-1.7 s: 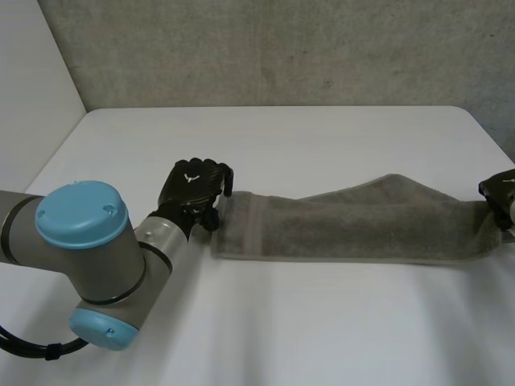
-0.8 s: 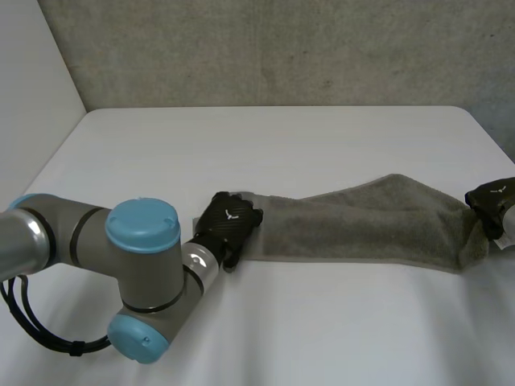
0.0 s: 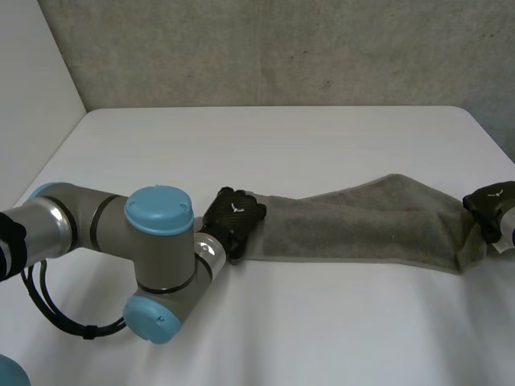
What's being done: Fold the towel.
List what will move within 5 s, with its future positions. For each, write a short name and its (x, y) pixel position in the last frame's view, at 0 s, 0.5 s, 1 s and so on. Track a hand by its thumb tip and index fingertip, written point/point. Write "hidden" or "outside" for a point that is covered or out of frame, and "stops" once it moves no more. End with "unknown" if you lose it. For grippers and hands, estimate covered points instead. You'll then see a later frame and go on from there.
grey towel: (362, 225) (362, 225) (365, 221) (376, 208) (365, 223) (368, 225) (371, 222) (370, 219) (368, 218) (360, 177) (326, 56)
left hand: (236, 259)/(261, 219) (230, 247)/(251, 212) (217, 221)/(234, 187) (188, 173)/(204, 131) (214, 258)/(245, 205) (218, 244)/(242, 208) (217, 228)/(239, 195) (206, 214)/(229, 178) (192, 201)/(214, 164) (180, 190)/(201, 153) outside
right hand: (491, 240)/(467, 207) (489, 240)/(464, 207) (488, 225)/(463, 192) (487, 171)/(462, 138) (465, 208)/(440, 177) (462, 218)/(437, 187) (467, 212)/(442, 180) (475, 202)/(447, 170) (481, 196)/(450, 164) (486, 191)/(452, 159) outside

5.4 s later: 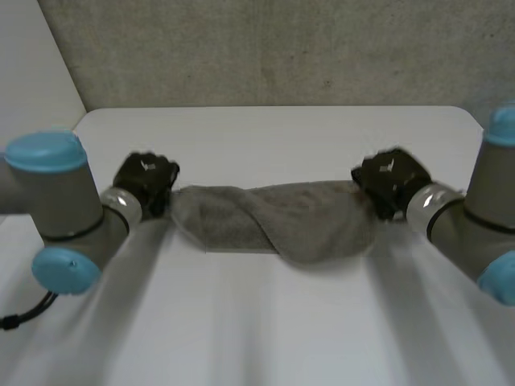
grey towel: (278, 217) (282, 223) (282, 224) (284, 222) (306, 228) (249, 28) (273, 179) (282, 214) (282, 216) (275, 212) (271, 210)
left hand: (159, 216)/(171, 189) (166, 245)/(187, 209) (176, 254)/(199, 216) (160, 230)/(183, 197) (135, 203)/(150, 179) outside (146, 227)/(161, 207) (141, 234)/(156, 213) (131, 229)/(145, 209) stops
right hand: (384, 216)/(357, 180) (387, 247)/(358, 213) (388, 252)/(358, 216) (401, 230)/(371, 195) (432, 205)/(405, 179) (447, 8)/(430, 0) (394, 193)/(372, 169) (415, 233)/(390, 186) (451, 277)/(421, 236) (430, 280)/(398, 236) (401, 264)/(371, 223)

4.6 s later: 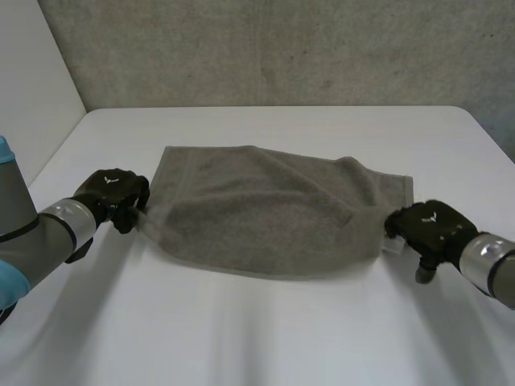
grey towel: (274, 211) (270, 210) (267, 209) (265, 208) (264, 207) (266, 206) (276, 202) (286, 216) (285, 230) (285, 213) (282, 215)
left hand: (129, 228)/(142, 207) (130, 229)/(144, 208) (131, 230)/(145, 209) (131, 230)/(145, 209) (131, 230)/(145, 209) (125, 225)/(138, 205) (99, 218)/(112, 198) (86, 228)/(100, 210) (116, 222)/(128, 206) (144, 193)/(151, 169) (159, 192)/(168, 134)
right hand: (423, 278)/(391, 233) (395, 261)/(365, 220) (367, 244)/(340, 207) (359, 225)/(336, 192) (356, 206)/(337, 176) (371, 196)/(354, 172) (426, 180)/(411, 150) (466, 212)/(448, 186) (444, 224)/(426, 202) (434, 195)/(423, 166) (423, 199)/(414, 145)

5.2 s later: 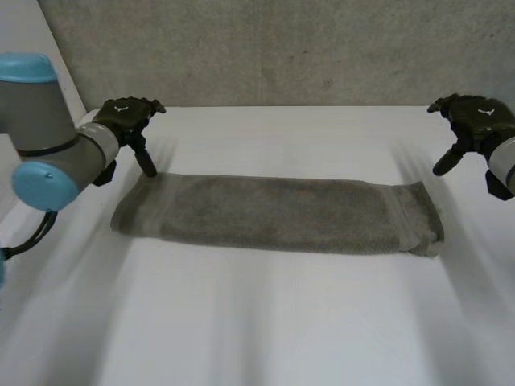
grey towel: (282, 215) (282, 215) (302, 211) (314, 220) (305, 220) (295, 221) (290, 220) (290, 220) (297, 220) (286, 220) (276, 226)
left hand: (152, 175)/(164, 111) (154, 223)/(175, 142) (157, 228)/(175, 146) (158, 227)/(177, 145) (195, 229)/(218, 152) (231, 231)/(259, 159) (241, 230)/(261, 166) (222, 225)/(229, 166) (218, 226)/(229, 161) (193, 195)/(200, 110) (191, 184)/(192, 101)
right hand: (437, 172)/(429, 110) (441, 247)/(424, 207) (476, 223)/(465, 191) (348, 157)/(330, 122) (355, 201)/(333, 161) (362, 246)/(335, 200) (365, 272)/(337, 224) (370, 266)/(343, 224) (389, 257)/(366, 220) (286, 217)/(255, 180) (286, 219)/(254, 155)

